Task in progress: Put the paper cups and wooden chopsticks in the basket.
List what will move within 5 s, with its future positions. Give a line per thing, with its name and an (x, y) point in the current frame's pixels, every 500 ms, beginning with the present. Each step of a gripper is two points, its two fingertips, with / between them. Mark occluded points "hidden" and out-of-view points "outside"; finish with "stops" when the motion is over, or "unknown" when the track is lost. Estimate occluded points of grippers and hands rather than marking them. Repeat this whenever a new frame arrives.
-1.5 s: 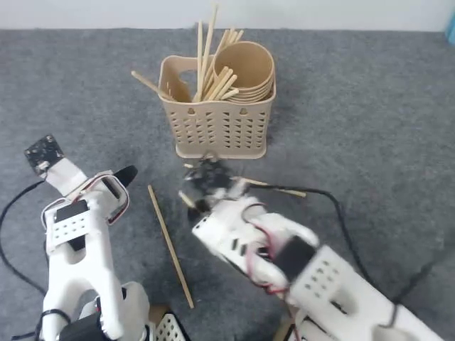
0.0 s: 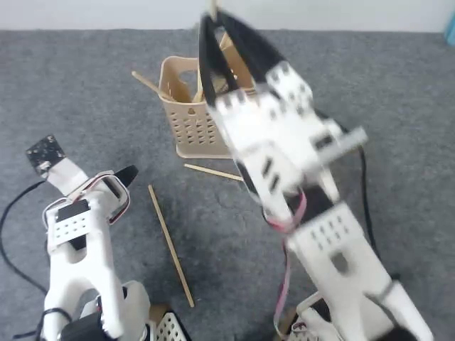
wooden chopstick: (211, 51) (211, 65) (211, 80) stops
wooden chopstick: (171, 247) (171, 247) (171, 247) (171, 247) (171, 247) (171, 247) (171, 247) (166, 244) (138, 239) (117, 215) (91, 167)
left gripper: (133, 167)/(137, 170) (133, 167)/(137, 170) (133, 167)/(137, 170) (141, 173)/(145, 177) (152, 181)/(156, 185) (166, 192)/(169, 197) (154, 190)/(170, 205) (136, 193)/(152, 197) (132, 188)/(137, 190) (99, 157)/(105, 158) (67, 120)/(74, 118)
right gripper: (207, 14)/(217, 10) (214, 10)/(226, 6) (221, 6)/(236, 2) (240, 73)/(254, 70) (261, 159)/(274, 156) (246, 192)/(257, 188) (245, 193)/(250, 191) (245, 193)/(250, 191) (253, 188)/(257, 186) stops

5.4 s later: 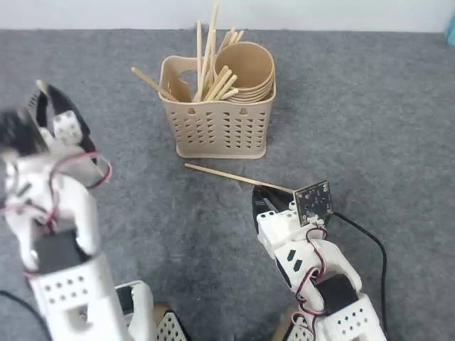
wooden chopstick: (70, 128) (78, 82) (130, 40) (176, 56) (192, 76) (195, 80) stops
left gripper: (41, 91)/(48, 86) (40, 63)/(50, 56) (91, 10)/(105, 6) (136, 4)/(157, 4) (119, 12)/(167, 14) (74, 80)/(121, 76) (100, 151)/(134, 144) (118, 161)/(153, 153) (125, 162)/(159, 156) (137, 166)/(172, 164) (155, 172)/(190, 175)
right gripper: (255, 187)/(259, 185) (255, 187)/(259, 185) (255, 187)/(259, 185) (255, 187)/(259, 185) (255, 187)/(259, 185) (255, 187)/(259, 185) (255, 188)/(259, 187) (257, 195)/(263, 192) (262, 207)/(270, 202) (271, 210)/(281, 202) (282, 199)/(294, 188)

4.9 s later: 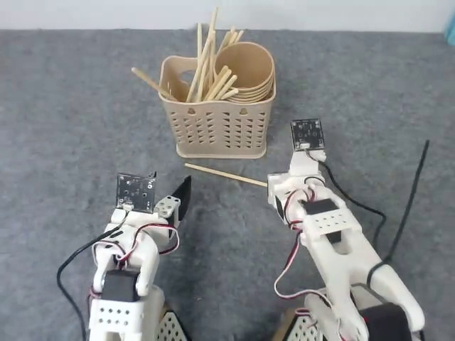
wooden chopstick: (245, 180) (245, 180) (245, 178) (253, 189) (286, 216) (309, 225) (311, 222) (311, 222) (310, 223) (302, 222) (295, 170)
left gripper: (155, 172)/(190, 175) (155, 172)/(190, 175) (155, 171)/(190, 175) (155, 173)/(190, 177) (155, 173)/(190, 178) (155, 173)/(190, 178) (155, 173)/(190, 178) (150, 173)/(185, 177) (147, 173)/(182, 175) stops
right gripper: (282, 200)/(294, 189) (284, 199)/(295, 185) (284, 191)/(289, 185) (283, 208)/(288, 203) (313, 245)/(320, 239) (328, 259)/(339, 249) (309, 239)/(322, 227) (289, 217)/(303, 205) (278, 203)/(290, 193) (280, 192)/(286, 189) (277, 143)/(285, 140)

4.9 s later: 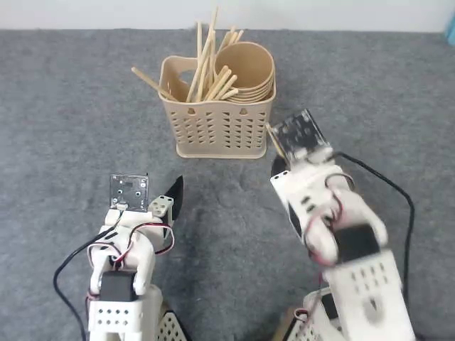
wooden chopstick: (300, 185) (276, 112) (253, 54) (233, 55) (213, 56) (205, 57) stops
left gripper: (147, 173)/(182, 175) (146, 172)/(164, 173) (145, 171)/(149, 171) (142, 170)/(146, 170) (139, 169)/(143, 169) (138, 168)/(142, 168) (137, 168)/(141, 168) (138, 174)/(142, 174) (141, 188)/(146, 188) (144, 204)/(148, 205) (146, 217)/(150, 218)
right gripper: (278, 158)/(285, 155) (273, 85)/(283, 82) (265, 25)/(277, 23) (243, 21)/(259, 18) (221, 17)/(241, 14) (241, 52)/(258, 49) (294, 111)/(304, 109) (330, 162)/(335, 161) (331, 201)/(336, 200) (332, 218)/(337, 217) (333, 232)/(338, 231)

